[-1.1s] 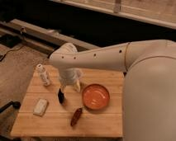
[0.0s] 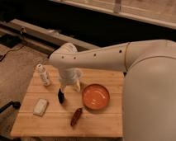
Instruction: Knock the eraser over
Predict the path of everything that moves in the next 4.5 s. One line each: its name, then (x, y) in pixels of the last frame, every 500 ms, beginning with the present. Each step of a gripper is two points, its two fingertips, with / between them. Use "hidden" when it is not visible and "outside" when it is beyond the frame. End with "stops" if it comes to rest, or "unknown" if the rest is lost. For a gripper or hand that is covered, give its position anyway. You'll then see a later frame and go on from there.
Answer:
black whiteboard eraser: (61, 96) (61, 96) (61, 96) (61, 96) (61, 96) (61, 96) (61, 96) (61, 96) (68, 99) (73, 100)
robot's right gripper: (63, 93)/(80, 91) (63, 93)/(80, 91) (63, 93)/(80, 91) (62, 93)/(79, 91) (55, 91)/(72, 89) (51, 93)/(67, 90) (53, 94)/(69, 90) (56, 94)/(71, 91) (60, 94)/(74, 90) (64, 94)/(79, 89)

